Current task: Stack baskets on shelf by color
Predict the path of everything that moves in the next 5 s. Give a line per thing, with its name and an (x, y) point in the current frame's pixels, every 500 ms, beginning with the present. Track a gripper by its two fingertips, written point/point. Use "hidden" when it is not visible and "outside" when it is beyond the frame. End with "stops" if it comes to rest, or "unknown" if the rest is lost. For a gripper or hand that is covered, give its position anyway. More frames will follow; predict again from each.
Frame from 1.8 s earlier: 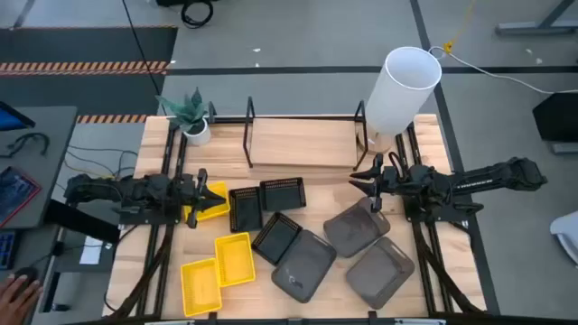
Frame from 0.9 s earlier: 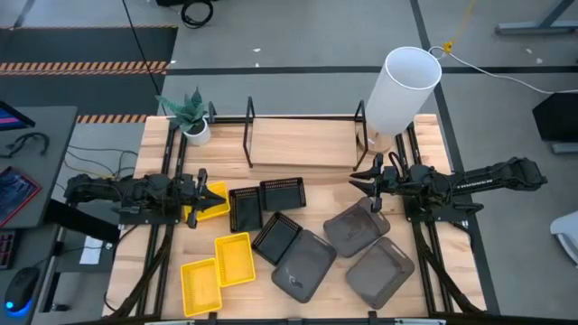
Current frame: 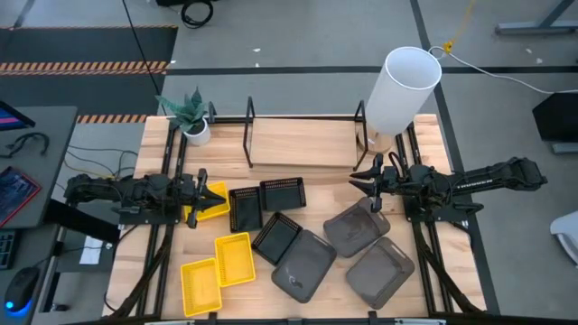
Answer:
robot's right gripper: (349, 181)/(350, 175) (349, 181)/(350, 175) (365, 166)/(364, 161) (356, 176)/(354, 172) (363, 182)/(362, 181) (369, 184)/(369, 183) (357, 204)/(357, 202) (354, 230)/(354, 230) (369, 264)/(369, 264) (391, 291)/(390, 289) (397, 298)/(392, 289)

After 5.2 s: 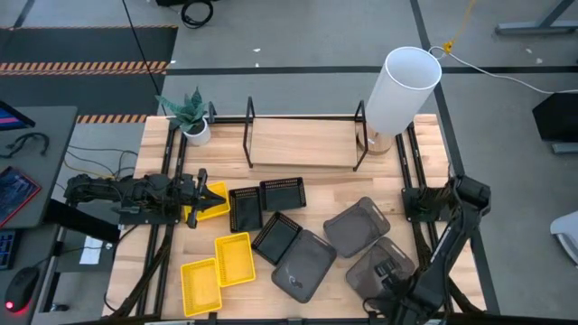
gray translucent basket: (380, 273) (379, 272) (387, 264) (379, 246) (370, 225) (369, 215) (374, 209) (369, 215) (363, 221) stops
robot's right gripper: (398, 299)/(393, 290) (394, 292)/(390, 286) (398, 286)/(398, 286) (389, 272)/(389, 272) (373, 249)/(373, 249) (384, 239)/(384, 239) (393, 226)/(393, 226) (377, 240)/(377, 240) (370, 244)/(370, 244) (370, 245)/(369, 245) (376, 245)/(376, 244)

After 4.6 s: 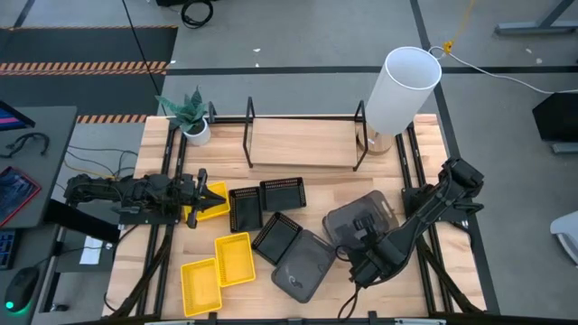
gray translucent basket: (304, 265) (304, 265) (304, 265) (305, 266) (307, 266) (308, 266) (311, 262) (314, 257) (332, 244) (360, 226) (369, 223)
robot's right gripper: (369, 245)/(369, 245) (376, 247)/(375, 245) (375, 256)/(369, 244) (337, 290)/(330, 279) (324, 293)/(317, 283) (320, 286)/(319, 285) (320, 287)/(320, 287) (320, 284)/(320, 284) (337, 270)/(337, 270) (366, 250)/(366, 250) (375, 249)/(375, 248)

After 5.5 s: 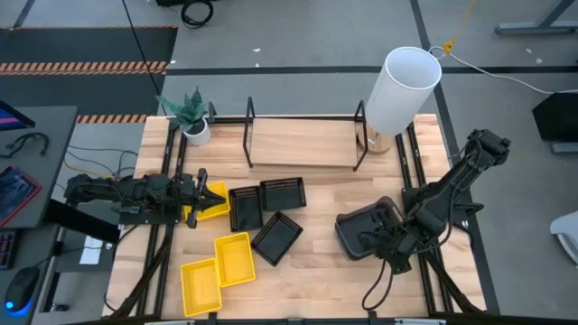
gray translucent basket: (368, 230) (368, 230) (368, 230) (368, 226) (367, 220) (366, 213) (360, 207) stops
gray translucent basket: (367, 231) (368, 231) (368, 231) (367, 227) (366, 221) (366, 214) (360, 208) stops
gray translucent basket: (369, 227) (368, 229) (368, 229) (368, 226) (367, 219) (366, 213) (360, 206) stops
robot's right gripper: (377, 252)/(374, 246) (368, 256)/(365, 245) (357, 246)/(357, 236) (377, 230)/(379, 221) (384, 220)/(385, 211) (363, 191)/(361, 183) (333, 198)/(332, 189) (311, 233)/(309, 223) (284, 255)/(280, 246) (282, 257)/(278, 248) (275, 273)/(271, 265)

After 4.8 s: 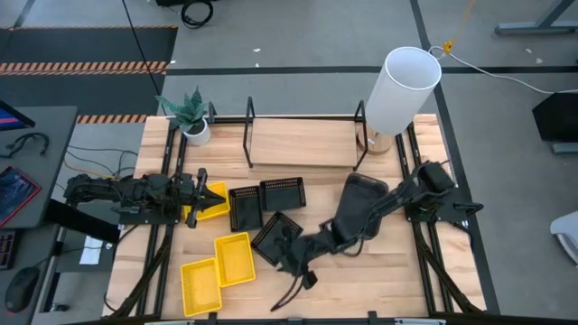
black mesh basket: (276, 238) (276, 238) (276, 238) (276, 238) (277, 236) (283, 230) (283, 200) (289, 199) stops
black mesh basket: (283, 194) (283, 194) (283, 194) (283, 194) (283, 192) (283, 192) (284, 193) (290, 196) (294, 200) stops
robot's right gripper: (278, 272)/(273, 263) (277, 267)/(272, 259) (281, 262)/(275, 248) (283, 257)/(278, 247) (284, 255)/(283, 252) (284, 249)/(284, 248) (278, 212)/(278, 211) (282, 204)/(282, 204) (289, 214)/(289, 212) (274, 219)/(274, 212) (255, 235)/(255, 228)

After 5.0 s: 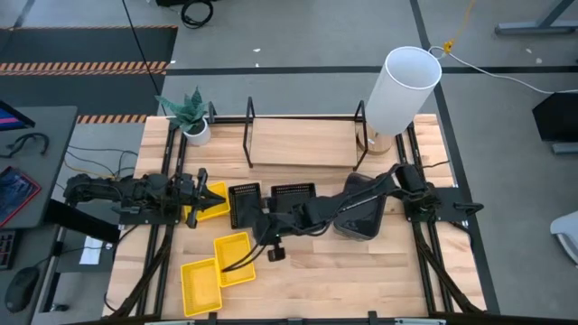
black mesh basket: (294, 200) (294, 200) (294, 200) (294, 200) (294, 200) (294, 200) (294, 200) (296, 198) (304, 194) stops
black mesh basket: (294, 200) (294, 200) (294, 200) (294, 200) (294, 200) (294, 200) (294, 200) (296, 199) (304, 195) stops
black mesh basket: (246, 206) (246, 206) (246, 206) (247, 202) (256, 200) (274, 199) (288, 197) (297, 197) (303, 194) stops
robot's right gripper: (255, 235)/(255, 228) (249, 230)/(248, 220) (254, 230)/(252, 221) (257, 226)/(257, 225) (261, 221)/(261, 220) (280, 221)/(280, 220) (284, 211)/(285, 211) (285, 211)/(286, 211) (294, 206)/(295, 206) (290, 211)/(293, 208) (289, 214)/(294, 207)

